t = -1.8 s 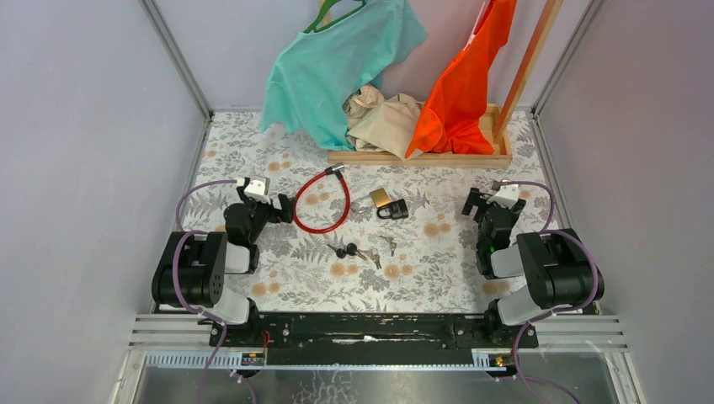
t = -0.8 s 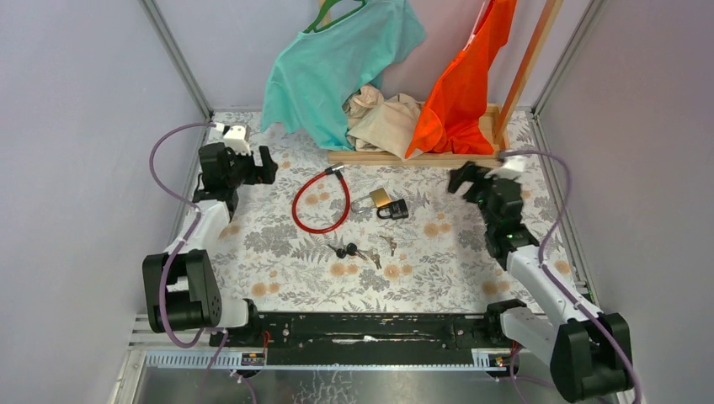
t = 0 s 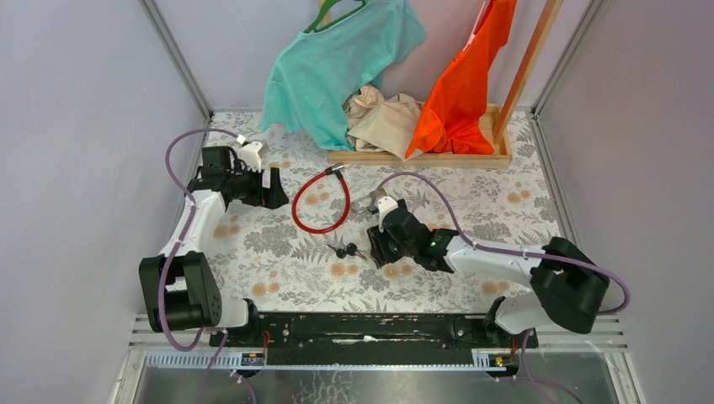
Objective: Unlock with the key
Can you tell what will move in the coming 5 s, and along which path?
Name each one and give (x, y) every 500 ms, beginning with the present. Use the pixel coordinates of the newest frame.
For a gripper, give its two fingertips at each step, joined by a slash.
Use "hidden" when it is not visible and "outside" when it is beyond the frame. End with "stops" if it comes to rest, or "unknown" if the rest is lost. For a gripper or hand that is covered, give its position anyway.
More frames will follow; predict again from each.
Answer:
silver keys on a ring: (374, 258) (374, 258) (375, 258) (373, 251) (364, 238) (356, 232) (352, 231) stops
robot's left gripper: (263, 192)/(287, 198) (267, 193)/(290, 199) (270, 194)/(292, 202) (290, 198)/(306, 210) (326, 216)/(334, 231) (337, 222)/(340, 232) (328, 212)/(332, 235) (335, 222)/(337, 234) (338, 225)/(339, 229) stops
robot's right gripper: (373, 253)/(383, 247) (369, 255)/(379, 247) (373, 253)/(374, 252) (374, 254)/(374, 254) (371, 238)/(371, 238) (358, 223)/(358, 223) (355, 226)/(355, 226) (356, 226)/(356, 226) (353, 221)/(353, 221) (350, 226)/(350, 226) (341, 235)/(353, 216)

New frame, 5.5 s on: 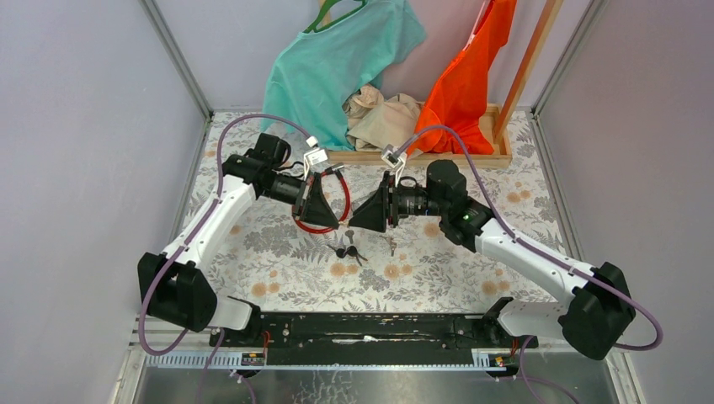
brass padlock: (374, 200) (374, 200) (374, 200) (374, 200) (374, 200) (374, 200) (374, 200) (374, 199) (371, 203) (360, 212) (349, 221)
silver keys on a ring: (347, 230) (346, 229) (346, 228) (356, 228) (404, 214) (412, 220) stops
robot's left gripper: (340, 224)/(340, 224) (340, 222)/(340, 222) (341, 222)/(341, 222) (341, 217)/(341, 227) (349, 191)/(360, 200) (359, 190)/(365, 195) (356, 195)/(361, 201) (357, 198)/(357, 199) (354, 201)/(354, 201) (331, 210)/(331, 211) (330, 198)/(336, 223)
robot's right gripper: (349, 221)/(353, 213) (346, 219)/(347, 217) (347, 219)/(347, 219) (359, 217)/(359, 217) (405, 207)/(405, 207) (414, 212)/(414, 212) stops

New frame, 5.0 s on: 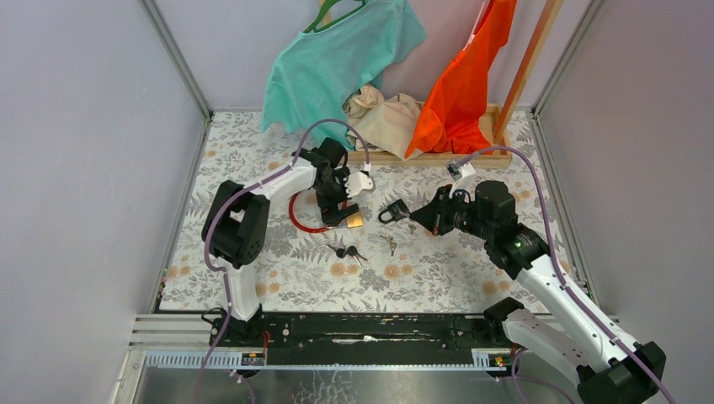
brass padlock: (349, 221) (351, 221) (349, 218) (351, 220) hidden hidden hidden (336, 205) (341, 207) stops
silver keys on a ring: (409, 221) (409, 221) (408, 219) (410, 218) (410, 217) (408, 217) (393, 218) (378, 218) (370, 218) stops
robot's left gripper: (331, 198)/(337, 223) (342, 206)/(350, 230) (348, 203)/(355, 228) (352, 205)/(357, 231) (356, 211)/(358, 228) (350, 212)/(351, 229) (338, 181)/(337, 205) (345, 197)/(343, 222) (352, 195)/(352, 220) stops
robot's right gripper: (412, 214)/(412, 214) (412, 214)/(412, 214) (411, 211)/(411, 211) (412, 211)/(412, 211) (413, 207)/(413, 207) (413, 208)/(413, 208) (396, 204)/(396, 204) (379, 212)/(379, 212) (372, 210)/(372, 210) stops

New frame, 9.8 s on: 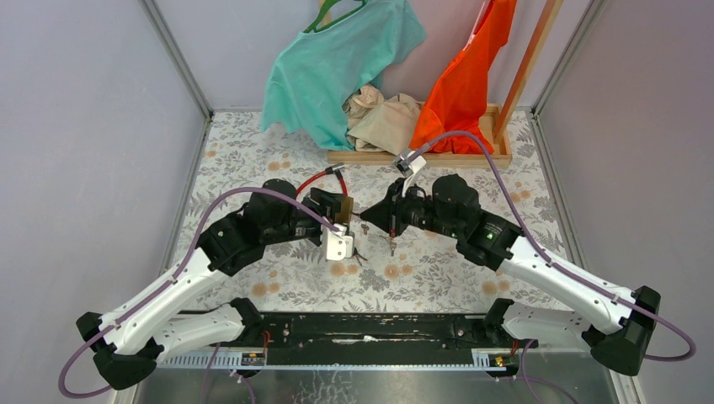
robot's left gripper: (349, 199)/(347, 223) (346, 200)/(345, 224) (342, 200)/(340, 223) (341, 200)/(339, 223) (348, 205)/(346, 228) (358, 203)/(355, 227) (357, 201)/(355, 224) (356, 198)/(355, 229) (358, 205)/(355, 236) (358, 205)/(356, 229) (356, 206)/(352, 229)
robot's right gripper: (361, 214)/(361, 214) (361, 215)/(361, 215) (355, 215)/(355, 215) (354, 215)/(354, 215) (354, 216)/(354, 216) (346, 221)/(361, 206) (348, 213)/(350, 211) (350, 221)/(352, 219) (349, 220)/(351, 218) (348, 223)/(351, 218) (370, 219)/(373, 215)

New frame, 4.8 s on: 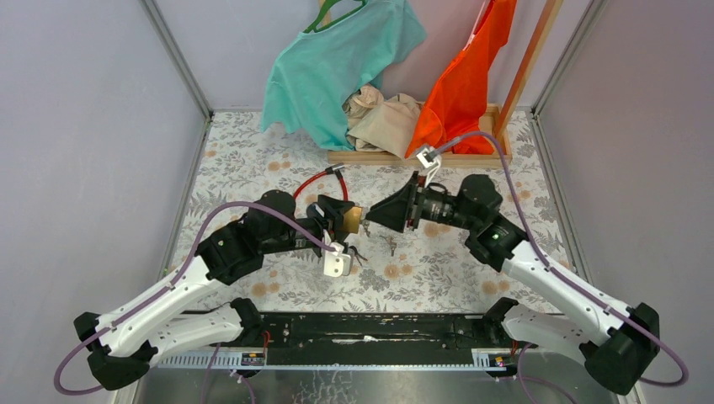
brass padlock: (345, 218) (344, 217) (343, 217) (342, 216) (340, 215) (339, 213) (334, 217) (359, 225) (377, 224) (401, 225) (428, 229)
robot's left gripper: (356, 206)/(353, 230) (356, 206)/(352, 229) (355, 207)/(352, 230) (353, 209)/(348, 229) (355, 210)/(352, 221) (356, 206)/(352, 225) (355, 211)/(350, 231) (349, 213)/(343, 248) (348, 212)/(345, 242) (344, 210)/(340, 245) (337, 215)/(334, 250)
robot's right gripper: (366, 215)/(370, 208) (367, 225)/(370, 220) (364, 221)/(364, 221) (360, 223)/(360, 223) (362, 222)/(362, 223) (360, 218)/(368, 201) (344, 220)/(346, 217) (366, 226)/(368, 225) (370, 234)/(372, 232) (409, 227)/(412, 227) (435, 226)/(438, 227)

